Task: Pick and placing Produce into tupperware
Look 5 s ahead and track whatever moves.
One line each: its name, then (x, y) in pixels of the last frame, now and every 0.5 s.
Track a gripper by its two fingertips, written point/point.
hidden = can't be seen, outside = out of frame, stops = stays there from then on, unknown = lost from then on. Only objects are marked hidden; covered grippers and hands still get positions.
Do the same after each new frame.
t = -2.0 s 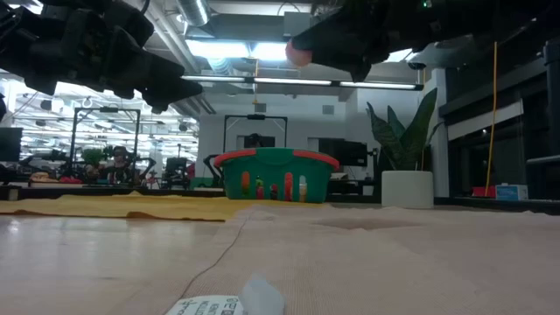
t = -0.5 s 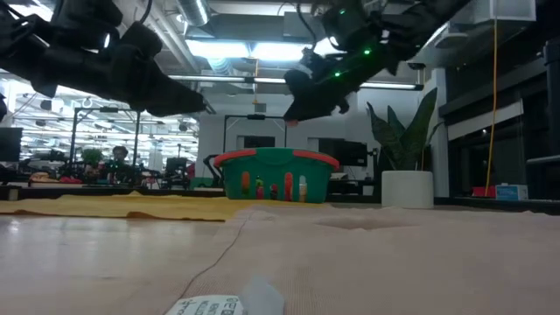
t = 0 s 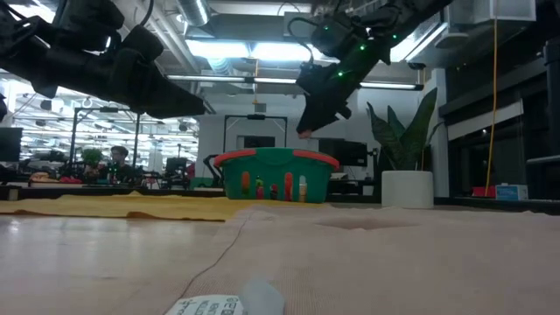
robot's left gripper: (205, 111)/(202, 105) (205, 111)/(202, 105) (204, 115)/(200, 110) (203, 117)/(199, 112) (203, 117)/(199, 112) (204, 113)/(196, 106) (197, 100)/(177, 87) (193, 97)/(172, 78) (198, 101)/(174, 79) (201, 104)/(182, 82) (193, 65)/(185, 39)
robot's right gripper: (298, 131)/(303, 133) (300, 149)/(304, 150) (293, 166)/(298, 166) (290, 157)/(300, 158) (272, 138)/(282, 142) (256, 101)/(266, 106) (307, 84)/(305, 98) (311, 77)/(306, 93) stops

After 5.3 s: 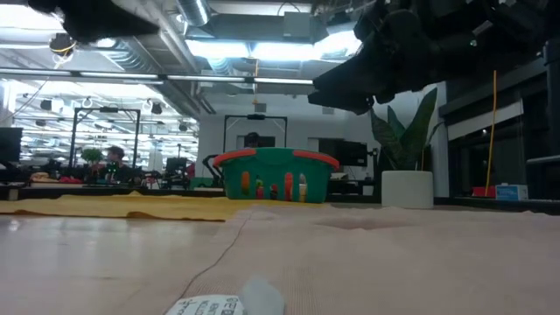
robot's left gripper: (161, 33)/outside outside (127, 3)/outside (22, 96)/(30, 55) outside outside outside outside outside outside outside
robot's right gripper: (314, 84)/(308, 99) (323, 99)/(315, 115) (338, 86)/(323, 105) stops

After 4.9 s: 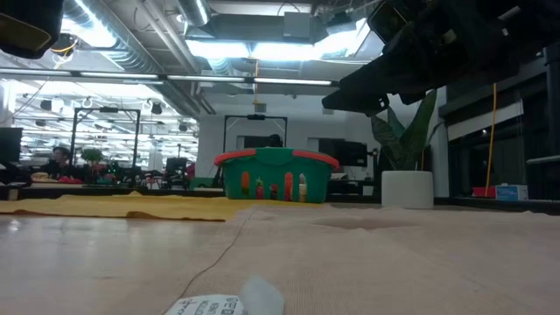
red fruit: hidden hidden hidden hidden hidden hidden (306, 39) (278, 58) (254, 84) (253, 110) (263, 130)
robot's left gripper: outside outside (12, 154)/(15, 154) (139, 39)/(144, 28) (219, 3)/outside outside (323, 39)/(326, 28) (285, 68)/(286, 60) (262, 88)/(263, 80) (255, 121)/(257, 116) (269, 138)/(271, 135)
robot's right gripper: (341, 87)/(323, 104) (341, 87)/(323, 104) (341, 87)/(323, 104) (339, 83)/(323, 103) (353, 12)/(331, 44) (365, 13)/(340, 46) (368, 12)/(341, 45) (349, 43)/(334, 64) (343, 57)/(332, 74) (336, 66)/(328, 81) (337, 100)/(333, 109)

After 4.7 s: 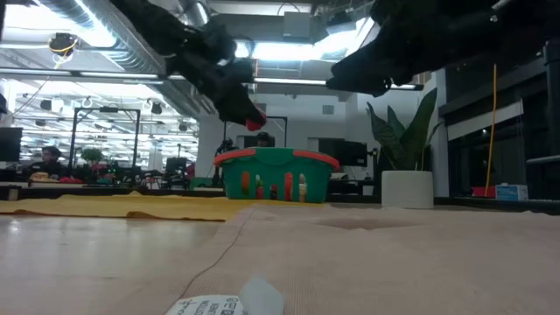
red fruit: (254, 118) (268, 136) hidden hidden hidden hidden hidden hidden hidden hidden hidden
robot's left gripper: (259, 126)/(261, 122) (273, 143)/(274, 139) (271, 147)/(274, 144) (271, 148)/(274, 147) (282, 121)/(276, 102) (270, 92)/(258, 71) (242, 92)/(240, 82) (188, 63)/(189, 55) (152, 75)/(156, 68) (150, 106)/(153, 100) (149, 104)/(153, 98)
robot's right gripper: (332, 71)/(326, 85) (336, 102)/(332, 111) (339, 110)/(335, 117) (339, 110)/(335, 117) (341, 114)/(335, 119) (337, 107)/(334, 115) (332, 95)/(330, 107) (328, 83)/(326, 97) (328, 81)/(326, 96) (328, 81)/(326, 96) (325, 72)/(324, 89)

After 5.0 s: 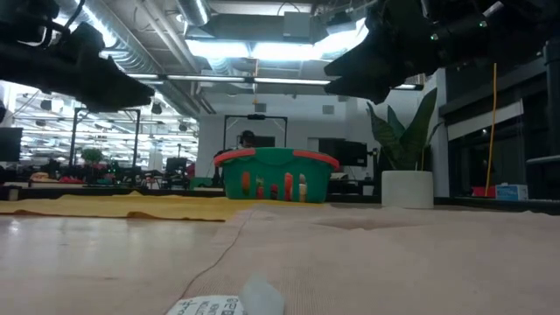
robot's left gripper: (150, 103)/(153, 96) (157, 89)/(155, 82) (158, 99)/(151, 91) stops
robot's right gripper: (325, 71)/(324, 89) (324, 69)/(323, 87) (325, 39)/(321, 61) (324, 30)/(319, 52) (340, 18)/(333, 39) outside/(430, 19) (467, 11)/(439, 35) (474, 35)/(446, 53) (474, 58)/(445, 70) (474, 45)/(445, 60) (474, 43)/(446, 58)

